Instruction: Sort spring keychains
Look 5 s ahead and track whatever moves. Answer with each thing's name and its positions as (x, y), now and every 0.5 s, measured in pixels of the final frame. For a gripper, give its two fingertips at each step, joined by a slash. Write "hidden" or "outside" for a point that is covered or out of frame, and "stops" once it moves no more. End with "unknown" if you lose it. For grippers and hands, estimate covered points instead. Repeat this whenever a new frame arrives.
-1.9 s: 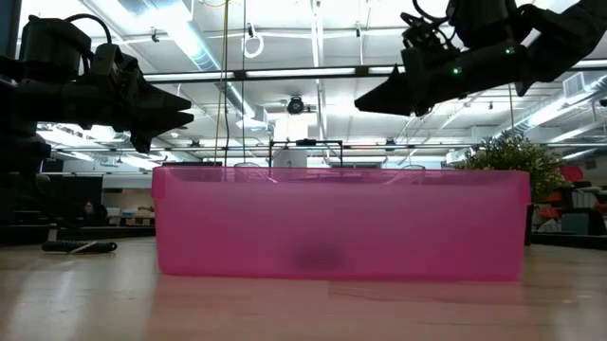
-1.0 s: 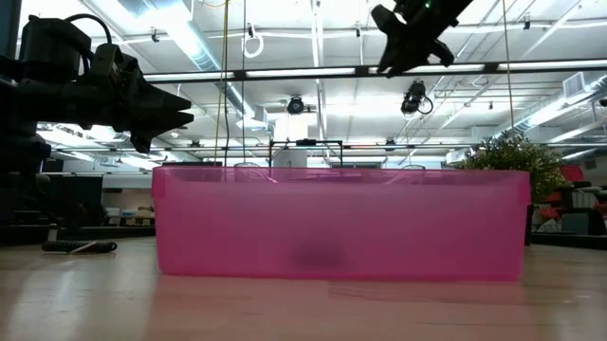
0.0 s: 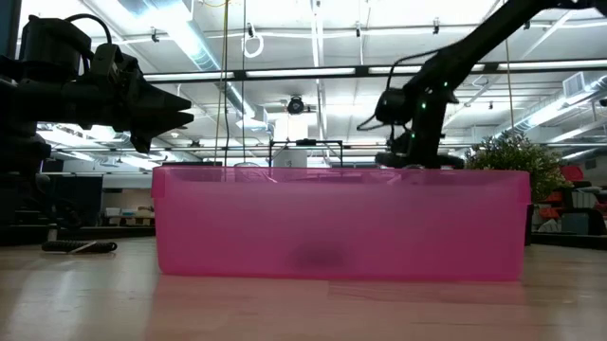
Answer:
yellow coiled spring keychain: hidden hidden hidden hidden hidden hidden hidden hidden (383, 128) (377, 60) (391, 45)
right gripper: (406, 204)/(419, 205) (416, 236)/(429, 237) (417, 242)/(431, 243) (419, 243)/(429, 243) (417, 242)/(421, 242) (419, 237)/(423, 237) (421, 232)/(425, 232) (417, 211)/(421, 211) (390, 128)/(393, 130) (381, 63)/(383, 66) (394, 51)/(395, 55)

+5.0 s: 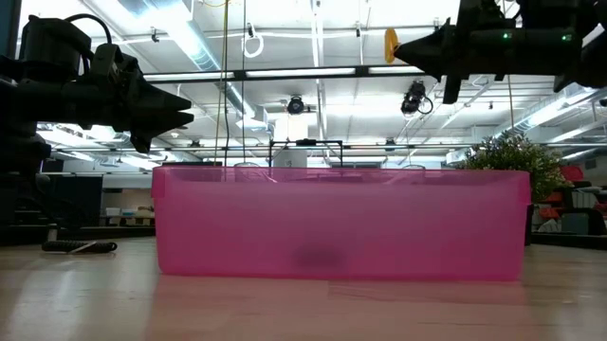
yellow coiled spring keychain: (391, 45) (382, 68) hidden hidden hidden hidden hidden hidden hidden hidden hidden
small potted plant: (511, 187) (511, 187) (511, 187) (511, 187) (511, 187) (511, 187) (511, 187) (517, 187) (522, 188) (526, 188) (528, 188)
right gripper: (394, 51)/(395, 55) (390, 75)/(391, 79) (382, 99)/(386, 113) (383, 100)/(394, 120) (411, 146)/(430, 150) (424, 162)/(441, 165) (434, 202)/(454, 203) (437, 219)/(456, 220) (438, 233)/(457, 234) (439, 243)/(455, 244) (443, 244)/(454, 244)

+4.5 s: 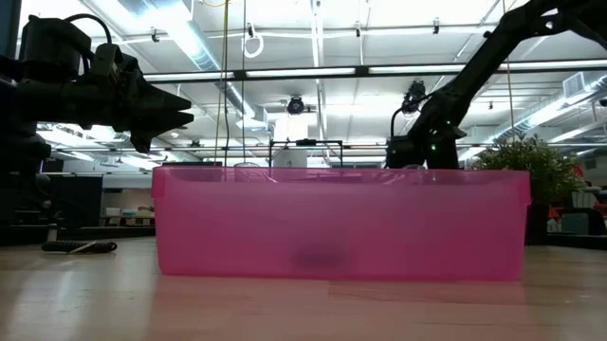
yellow coiled spring keychain: hidden hidden hidden hidden (403, 111) (401, 106) (381, 94) (351, 90) (333, 93) hidden hidden
right gripper: (439, 243)/(455, 244) (443, 244)/(454, 244) (447, 244)/(453, 244) (442, 242)/(446, 242) (415, 143)/(417, 145) (404, 98)/(405, 101) (386, 86)/(387, 90) (356, 81)/(357, 84) (339, 80)/(340, 90) (339, 68)/(340, 94) (339, 65)/(340, 94)

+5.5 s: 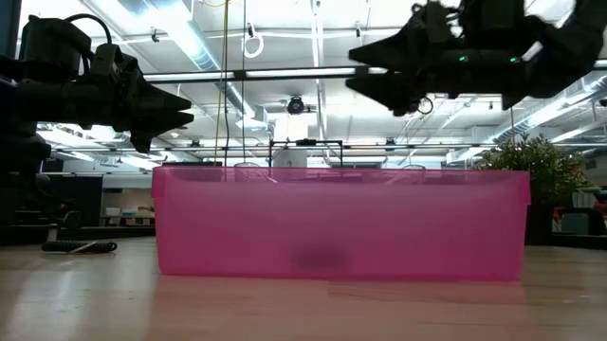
left gripper: (192, 103)/(193, 117) (192, 103)/(193, 117) (192, 103)/(193, 117) (192, 103)/(193, 117) (192, 103)/(193, 117) (192, 103)/(193, 117) (192, 102)/(193, 118) (192, 102)/(193, 118) (186, 90)/(190, 110) (181, 81)/(188, 104) outside
right gripper: (348, 54)/(345, 83) (441, 48)/(424, 77) (473, 53)/(455, 81) (492, 65)/(475, 90) (495, 85)/(480, 105) (503, 98)/(487, 117) stops

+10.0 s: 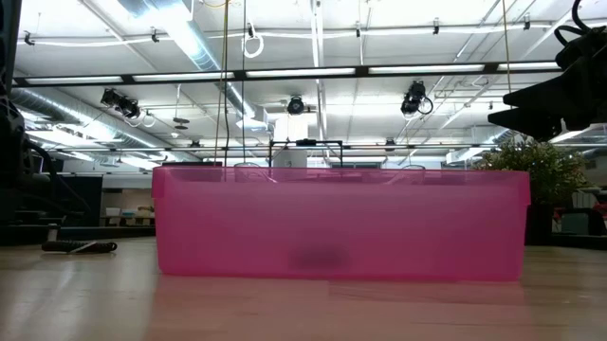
black coiled spring keychain: hidden hidden hidden (451, 6) (458, 32) (375, 46) (337, 53) (335, 54) (335, 56) (335, 51) (337, 46)
left gripper: outside outside outside outside (482, 0)/(477, 11) (386, 27)/(384, 36) (343, 39)/(342, 47) (341, 40)/(340, 48) (341, 41)/(340, 49) (341, 39)/(340, 54) (344, 31)/(341, 64)

